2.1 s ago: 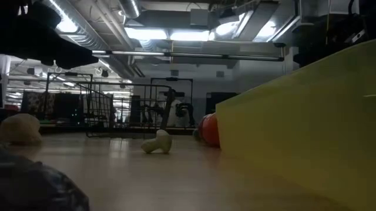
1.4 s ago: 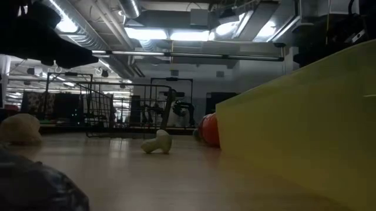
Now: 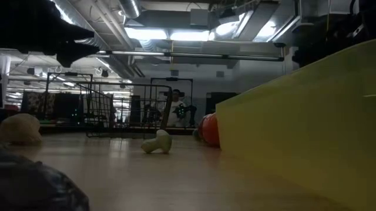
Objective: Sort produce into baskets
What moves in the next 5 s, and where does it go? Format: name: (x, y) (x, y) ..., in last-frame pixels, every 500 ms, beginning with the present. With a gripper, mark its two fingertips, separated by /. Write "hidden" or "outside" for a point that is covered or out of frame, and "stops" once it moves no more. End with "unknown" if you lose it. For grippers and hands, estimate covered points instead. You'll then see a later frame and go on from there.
beige toy vegetable: (21, 130) (21, 130) (21, 130) (21, 130) (26, 129) (49, 129) (55, 130) (55, 130) (55, 130) (54, 130) (64, 122)
robot's left gripper: (100, 48)/(94, 35) (106, 39)/(97, 24) (55, 68)/(46, 47) (30, 100)/(19, 92) (33, 116)/(22, 112) (37, 131)/(25, 132) (30, 133)/(21, 135) (49, 117)/(42, 117) (61, 121)/(55, 122) (57, 133)/(52, 136) (62, 129)/(60, 129)

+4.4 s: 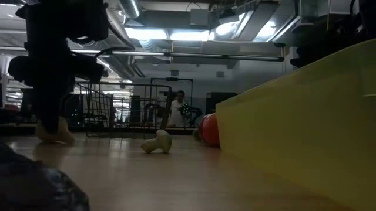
beige toy vegetable: (54, 130) (55, 129) (103, 92) (152, 56) (137, 78) (133, 96) (134, 110) (136, 125) (136, 128) stops
robot's left gripper: (59, 131)/(53, 133) (56, 133)/(53, 134) (117, 79)/(117, 71) (153, 63)/(156, 60) (141, 81)/(145, 80) (129, 100)/(133, 100) (136, 99)/(141, 100) (136, 98)/(143, 99) (140, 97)/(147, 97) stops
robot's right gripper: (296, 55)/(289, 65) (296, 55)/(289, 65) (296, 55)/(289, 65) (296, 55)/(289, 65) (296, 55)/(289, 65) (291, 57)/(288, 67) (291, 58)/(287, 67) (286, 53)/(288, 60) (278, 56)/(285, 60) (274, 83)/(282, 86) (280, 120)/(289, 121)

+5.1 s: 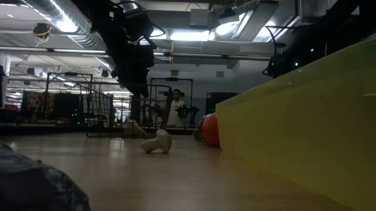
orange-red toy mushroom: hidden hidden hidden hidden hidden hidden (196, 77) (163, 62) (150, 94) (138, 131) (139, 132)
robot's left gripper: (140, 97)/(147, 97) (140, 97)/(147, 97) (140, 97)/(147, 97) (140, 97)/(147, 97) (140, 97)/(147, 97) (140, 97)/(147, 97) (139, 76)/(146, 74) (121, 52)/(127, 45) (103, 43)/(101, 25) (53, 37)/(46, 4) (14, 17)/outside
robot's right gripper: (281, 124)/(291, 124) (277, 123)/(286, 123) (281, 131)/(289, 130) (286, 138)/(292, 137) (283, 134)/(285, 134) (243, 107)/(245, 109) (187, 74)/(187, 76) (158, 63)/(160, 65) (156, 70)/(159, 72) (155, 70)/(160, 74) (160, 62)/(165, 66)

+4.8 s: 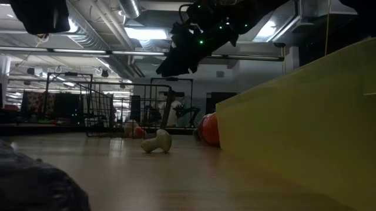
beige toy vegetable: (133, 128) (133, 128) (133, 128) (133, 128) (133, 128) (133, 128) (133, 128) (133, 128) (133, 128) hidden (149, 127)
dark plastic-wrapped eggplant: (34, 183) (34, 183) (34, 183) (35, 182) (44, 169) (81, 106) (117, 42) (123, 59) (128, 77) (136, 119) (139, 129)
robot's left gripper: (47, 25)/outside outside outside outside outside outside (100, 57)/(82, 39) (124, 51)/(123, 48) (117, 79)/(119, 81) (120, 85)/(124, 88) (121, 85)/(126, 87)
robot's right gripper: (158, 69)/(163, 74) (165, 43)/(170, 48) (177, 13)/(181, 21) (181, 9)/(184, 17) (181, 9)/(184, 17) (184, 17)/(187, 25) (187, 21)/(189, 30) (191, 27)/(192, 35) (191, 18)/(190, 29) (182, 20)/(178, 33) (170, 52)/(164, 64)

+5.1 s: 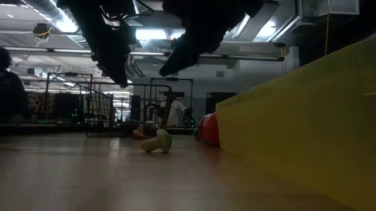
pale green toy broccoli: (158, 142) (158, 142) (158, 142) (157, 140) (157, 138) (151, 117) (139, 66) (141, 81) (146, 112) (149, 131) (149, 131)
robot's left gripper: (121, 85)/(127, 87) (121, 85)/(127, 86) (121, 85)/(128, 86) (120, 85)/(127, 86) (120, 84)/(127, 85) (119, 71)/(125, 64) (91, 69)/(94, 59) (82, 66)/(82, 53) (87, 63)/(87, 49) (100, 56)/(99, 40) (100, 57)/(99, 41)
robot's right gripper: (168, 62)/(162, 72) (163, 106)/(160, 112) (160, 117)/(158, 121) (160, 139)/(158, 140) (160, 142)/(159, 142) (152, 114)/(152, 116) (138, 55)/(140, 56) (151, 65)/(154, 65) (150, 66)/(155, 66) (161, 72)/(166, 73) (209, 66)/(207, 67)

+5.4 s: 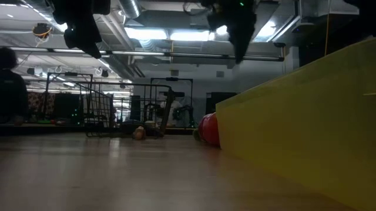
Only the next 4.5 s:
dark round produce: hidden hidden hidden hidden hidden hidden (277, 59) (300, 63) hidden hidden
robot's left gripper: (100, 57)/(100, 42) (101, 57)/(100, 42) (101, 57)/(99, 43) (101, 57)/(99, 43) (102, 57)/(101, 43) (112, 52)/(112, 38) (118, 52)/(119, 38) (116, 50)/(114, 33) (115, 48)/(112, 31) (116, 52)/(111, 37)
robot's right gripper: (240, 63)/(239, 64) (248, 104)/(259, 103) (245, 120)/(260, 120) (249, 134)/(264, 134) (247, 125)/(255, 126) (237, 78)/(242, 85) (285, 59)/(272, 71) (318, 64)/(295, 76) (330, 63)/(290, 82) (331, 62)/(290, 82)

